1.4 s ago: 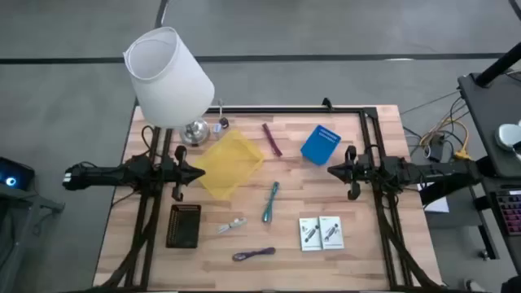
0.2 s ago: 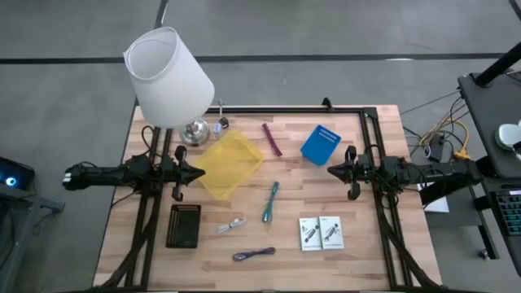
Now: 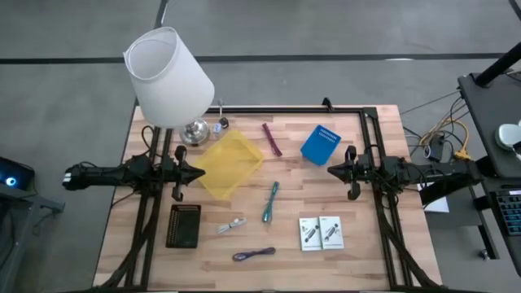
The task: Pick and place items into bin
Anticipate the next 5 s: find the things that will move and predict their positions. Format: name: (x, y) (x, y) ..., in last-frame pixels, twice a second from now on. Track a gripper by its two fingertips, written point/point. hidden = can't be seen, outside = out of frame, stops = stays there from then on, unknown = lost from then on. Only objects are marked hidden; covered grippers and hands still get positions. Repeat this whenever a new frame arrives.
robot's left gripper: (205, 174)/(205, 174) (205, 173)/(205, 173) (205, 174)/(205, 174) (205, 174)/(205, 174) (194, 160)/(194, 160) (184, 148)/(181, 155) stops
robot's right gripper: (326, 169)/(326, 169) (326, 169)/(326, 169) (327, 169)/(327, 169) (328, 167)/(328, 167) (334, 148)/(334, 148) (335, 140)/(336, 135) (312, 133)/(316, 129) (287, 134)/(292, 130) (274, 133)/(281, 128) (270, 140)/(277, 136) (271, 149)/(277, 145)

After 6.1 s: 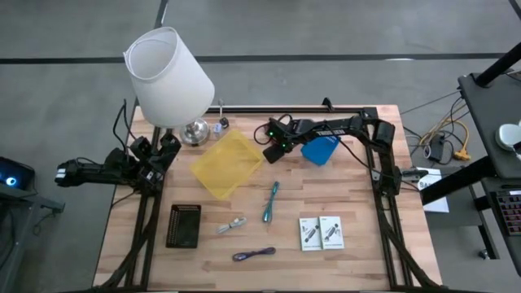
maroon bundled cable: hidden hidden (256, 136) (244, 142) (241, 145) (240, 155) stops
teal bundled cable: (270, 203) (270, 203) (270, 203) (270, 203) (270, 203) (270, 203) (270, 203) (270, 203) (270, 203) (269, 202) (259, 198)
robot's right gripper: (276, 152)/(279, 150) (278, 150)/(279, 149) (262, 150)/(263, 150) (253, 154)/(254, 154) (251, 154)/(251, 154) (244, 154)/(246, 151) (260, 198)/(254, 193) (273, 197)/(267, 193) (273, 197)/(268, 193) (271, 196)/(266, 193) (271, 195)/(270, 195)

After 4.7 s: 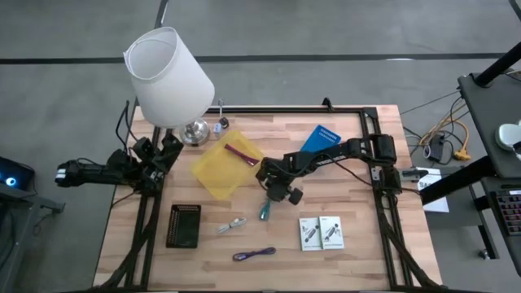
teal bundled cable: (269, 202) (253, 196) (236, 182) (222, 161) (222, 160) (223, 160) stops
robot's left gripper: (185, 146)/(182, 153) (186, 146)/(182, 153) (187, 147)/(184, 154) (204, 150)/(204, 158) (220, 151)/(219, 159) (224, 151)/(223, 158) (223, 153)/(223, 154) (227, 151)/(227, 152) (227, 154)/(227, 154) (227, 157)/(227, 157) (225, 153)/(228, 159)
robot's right gripper: (272, 197)/(269, 194) (265, 194)/(265, 194) (235, 184)/(235, 183) (227, 167)/(226, 166) (226, 165)/(226, 164) (226, 165)/(226, 164) (228, 168)/(227, 166) (236, 180)/(235, 177) (249, 189)/(249, 187) stops

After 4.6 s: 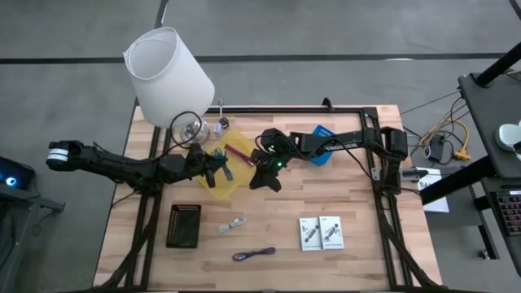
teal bundled cable: (223, 164) (225, 164) (224, 162) (218, 165) (216, 167) (231, 163) stops
robot's left gripper: (227, 157)/(227, 157) (224, 151)/(228, 158) (222, 149)/(228, 157) (218, 151)/(223, 161) (215, 151)/(221, 162) (218, 147)/(223, 158) (225, 165)/(227, 176) (229, 199)/(229, 211) (227, 218)/(227, 230) (227, 224)/(229, 236) (227, 223)/(229, 235)
robot's right gripper: (250, 188)/(249, 186) (250, 188)/(249, 186) (250, 189)/(250, 186) (250, 188)/(249, 186) (243, 181)/(243, 178) (243, 181)/(242, 178) (249, 184)/(248, 182) (264, 191)/(263, 188) (274, 193)/(273, 191) stops

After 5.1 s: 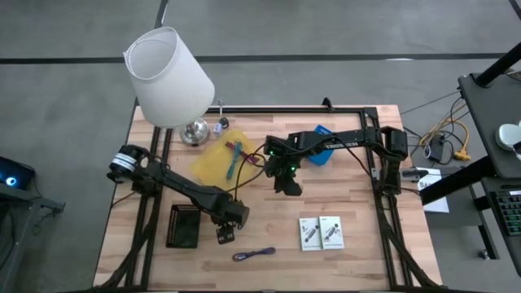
white bundled cable: hidden hidden hidden hidden hidden (237, 195) (228, 171) (221, 161) (218, 162) hidden hidden
robot's left gripper: (227, 222)/(229, 233) (228, 224)/(229, 230) (224, 229)/(224, 229) (226, 228)/(226, 228) (236, 216)/(236, 216) (238, 200)/(238, 200) (228, 172)/(228, 172) (218, 163)/(218, 163) (216, 164)/(216, 164) (223, 167)/(228, 172) (258, 194)/(259, 201)

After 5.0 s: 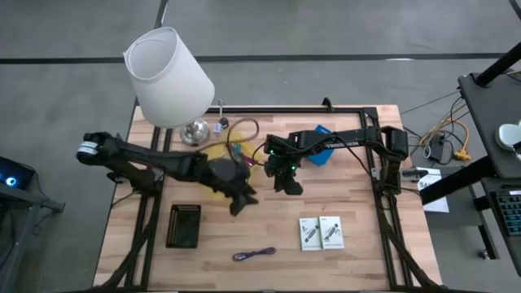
purple bundled cable: (253, 254) (253, 254) (253, 254) (253, 254) (253, 254) (252, 253) (256, 246) (243, 213) (227, 170) (223, 158) (222, 160)
robot's left gripper: (258, 194)/(259, 201) (251, 236)/(251, 244) (243, 258)/(243, 266) (243, 255)/(243, 263) (242, 255)/(243, 262) (241, 259)/(241, 260) (244, 257)/(244, 259) (240, 223)/(241, 224) (219, 172)/(220, 173) (214, 164)/(217, 167) (216, 161)/(224, 168)

